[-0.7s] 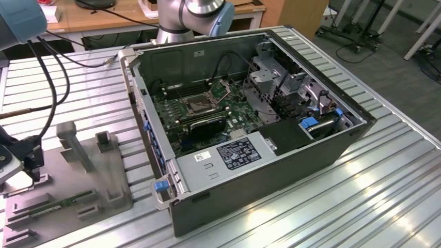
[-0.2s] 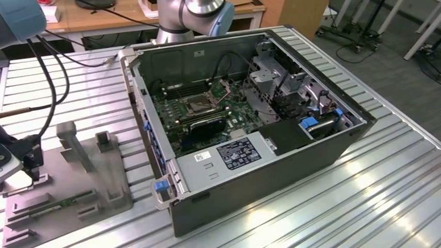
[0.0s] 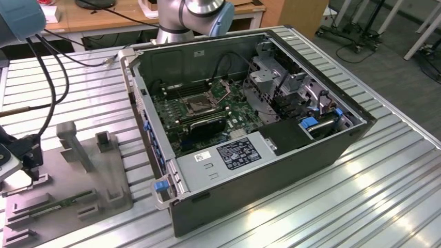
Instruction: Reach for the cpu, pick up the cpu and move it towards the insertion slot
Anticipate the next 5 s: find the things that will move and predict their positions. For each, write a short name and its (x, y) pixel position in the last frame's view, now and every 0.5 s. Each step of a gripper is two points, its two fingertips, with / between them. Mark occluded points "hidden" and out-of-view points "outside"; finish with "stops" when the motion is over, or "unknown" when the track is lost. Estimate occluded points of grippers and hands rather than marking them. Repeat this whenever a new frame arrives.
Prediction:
silver square CPU: (18, 180) (17, 179) (16, 178) (15, 177) (14, 177) (13, 176) (12, 175) (11, 174) (10, 173) stops
gripper: (36, 176)/(7, 185) (36, 176)/(7, 184) (35, 175)/(6, 184) (35, 175)/(5, 183) (34, 174)/(4, 183) (33, 173)/(3, 182) (32, 172)/(2, 181) (31, 171)/(1, 180) (30, 170)/outside stops

